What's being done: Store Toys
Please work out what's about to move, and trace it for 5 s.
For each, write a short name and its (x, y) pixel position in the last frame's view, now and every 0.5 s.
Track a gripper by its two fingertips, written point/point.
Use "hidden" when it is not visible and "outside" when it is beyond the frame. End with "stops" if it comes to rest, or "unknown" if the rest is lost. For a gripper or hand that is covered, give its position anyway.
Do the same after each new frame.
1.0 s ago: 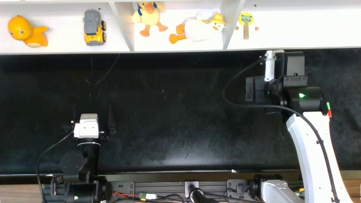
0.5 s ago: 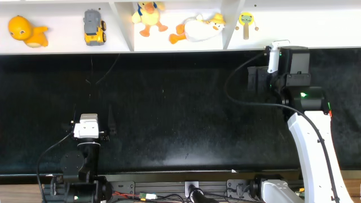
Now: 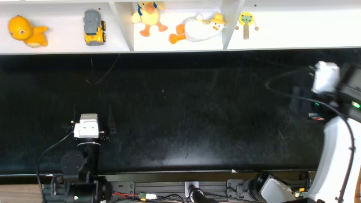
multicolored puzzle cube: (319, 111) (319, 111) (319, 111) (319, 111) (319, 111) (319, 111) (318, 111) (317, 112) (319, 111) (328, 90) (331, 58)
robot's right gripper: (292, 97)/(324, 97) (319, 132)/(351, 129) (320, 128)/(349, 124) (316, 116)/(343, 114) (309, 111)/(335, 110) (305, 118)/(332, 117) (304, 115)/(329, 113) (308, 115)/(325, 113) (311, 114)/(325, 114) (320, 98)/(335, 97) (327, 60)/(344, 56)

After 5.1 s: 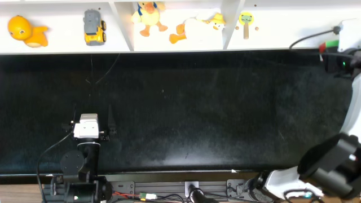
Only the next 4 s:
multicolored puzzle cube: (331, 51) (321, 39) (312, 29) stops
robot's right gripper: (325, 55)/(342, 52) (312, 37)/(327, 34) (305, 32)/(324, 29) (296, 35)/(325, 30) (282, 71)/(313, 66) (236, 82)/(265, 76) (242, 98)/(271, 98) (246, 101)/(276, 100) (255, 99)/(286, 102)

